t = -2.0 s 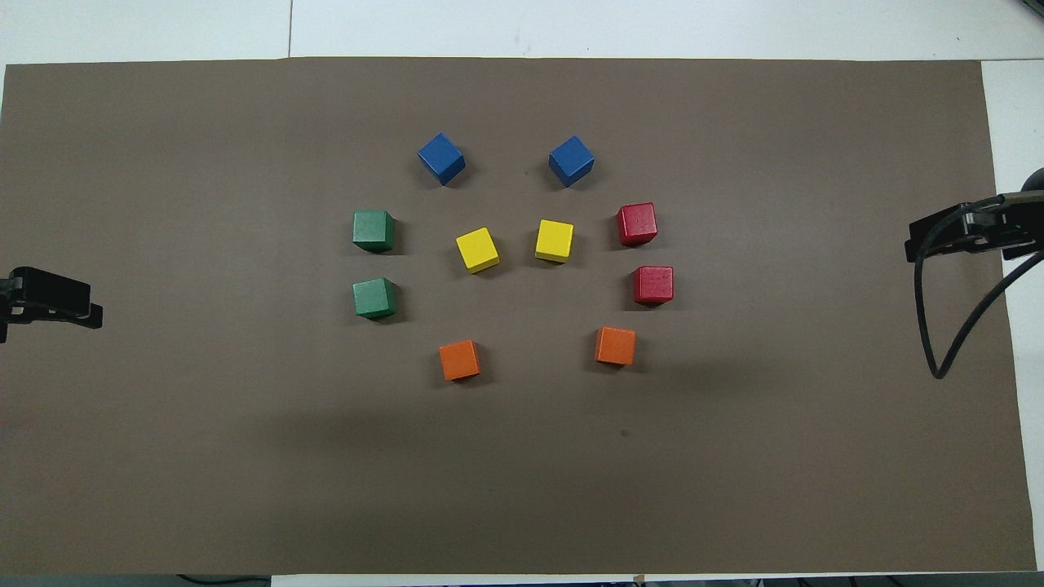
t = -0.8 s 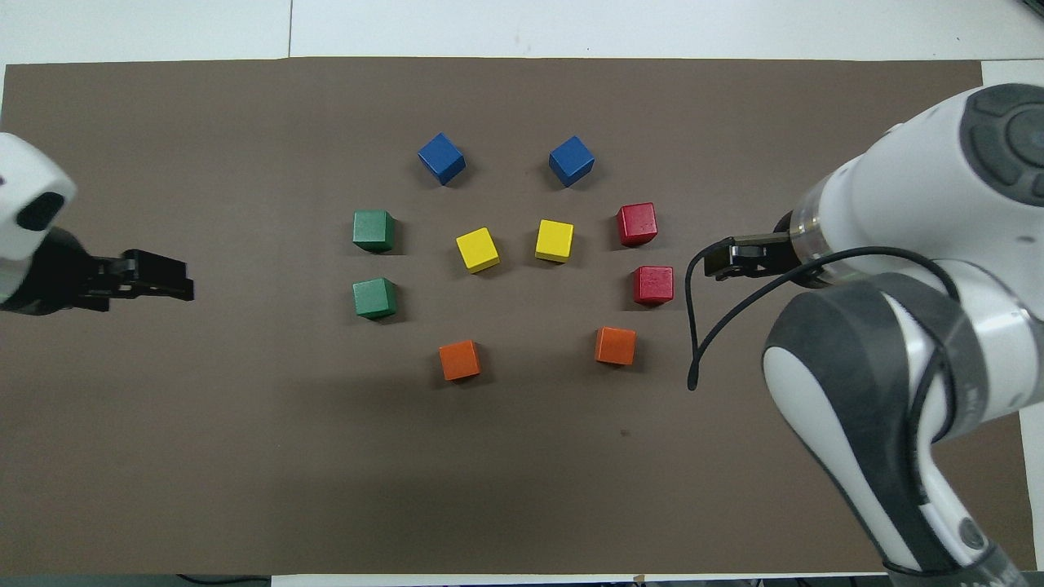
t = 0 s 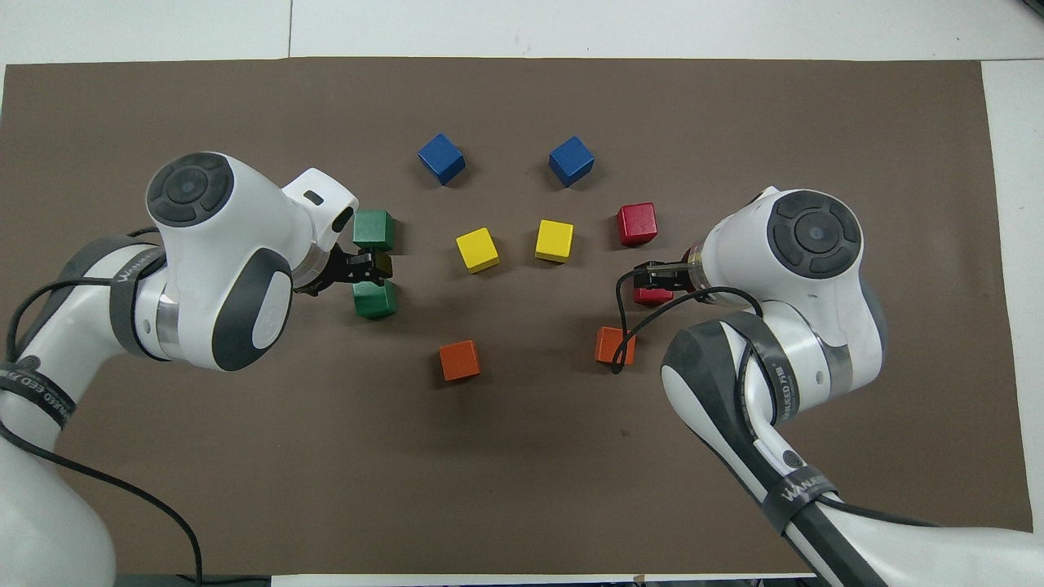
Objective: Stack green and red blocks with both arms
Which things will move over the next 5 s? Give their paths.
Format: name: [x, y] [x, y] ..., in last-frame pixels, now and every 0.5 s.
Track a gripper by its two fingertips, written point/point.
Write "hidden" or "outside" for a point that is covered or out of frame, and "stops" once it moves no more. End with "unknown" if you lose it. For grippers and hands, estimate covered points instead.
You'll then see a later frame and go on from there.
green block: [374, 298] [374, 298] [374, 298] [374, 298] [366, 299] [197, 306] [128, 315] [147, 319] stops
red block: [652, 285] [652, 285] [654, 285] [727, 251] [819, 238] [810, 239] [806, 240] hidden hidden [806, 240] [806, 240]
robot's left gripper: [377, 275]/[317, 285] [397, 287]/[341, 297] [399, 293]/[344, 303] [398, 296]/[353, 304] [389, 300]/[358, 306] [199, 305]/[162, 309] [152, 326]/[118, 331] [170, 325]/[137, 327] [172, 324]/[129, 325] [139, 276]/[73, 277] [310, 222]/[247, 223]
robot's right gripper: [713, 281]/[651, 279] [700, 282]/[641, 278] [681, 286]/[630, 281] [743, 250]/[709, 252] [832, 235]/[799, 239] [821, 238]/[789, 242] [833, 234]/[779, 241] [848, 193]/[782, 198] [693, 206]/[629, 204] [677, 207]/[619, 205] [658, 232]/[614, 233]

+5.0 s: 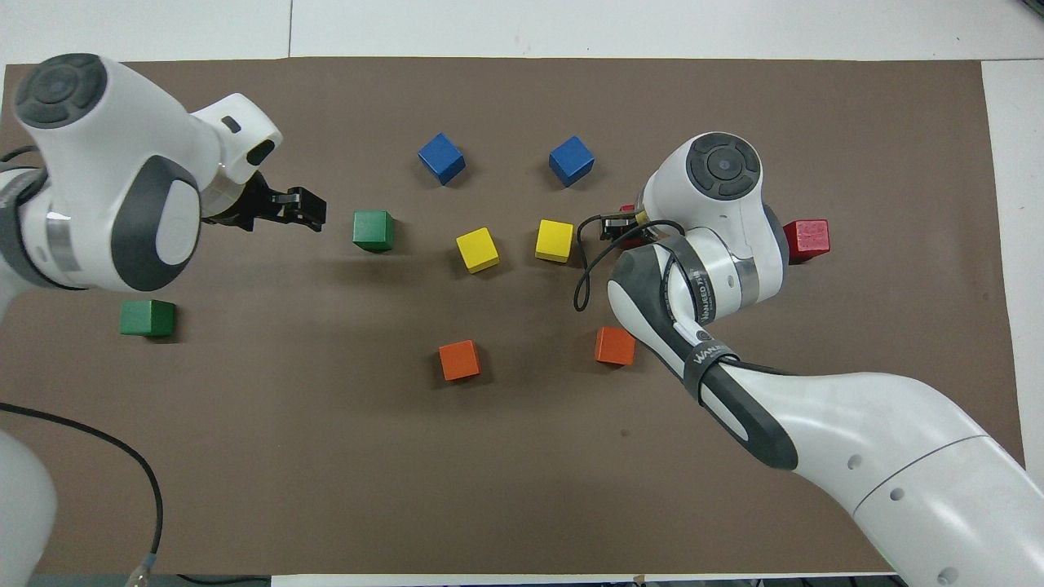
green block: [374, 230] [374, 230] [374, 230] [374, 232] [268, 232] [144, 268] [110, 304] [117, 310] stops
red block: [636, 225] [783, 176] [819, 207] [824, 223] stops
robot's left gripper: [315, 221]/[253, 222] [381, 214]/[323, 211] [390, 222]/[336, 219] [388, 234]/[357, 233] [299, 229]/[264, 231] [113, 285]/[76, 285] [131, 310]/[96, 309] [138, 312]/[103, 311] [141, 314]/[106, 313] [148, 317]/[90, 315] [90, 280]/[19, 286]
robot's right gripper: [658, 233]/[615, 234] [798, 193]/[761, 198] [838, 220]/[803, 223] [836, 235]/[802, 238] [836, 240]/[802, 242] [835, 239]/[801, 241] [844, 243]/[793, 247] [850, 230]/[790, 236] [933, 238]/[851, 252] [994, 270]/[900, 286] [996, 269]/[904, 280]

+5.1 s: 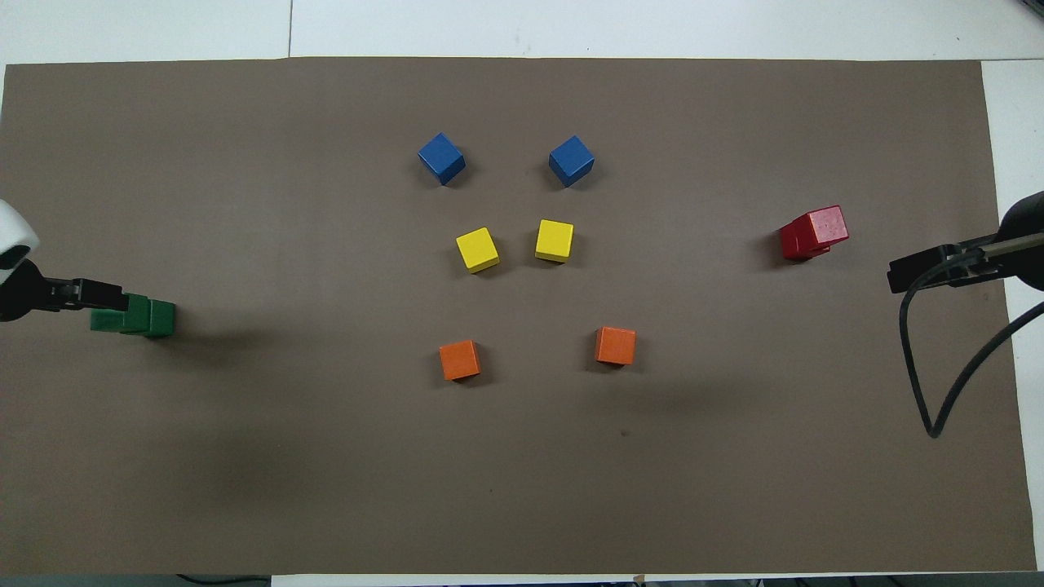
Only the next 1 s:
robot's left gripper: [80, 271]/[5, 281] [68, 273]/outside [51, 312]/outside

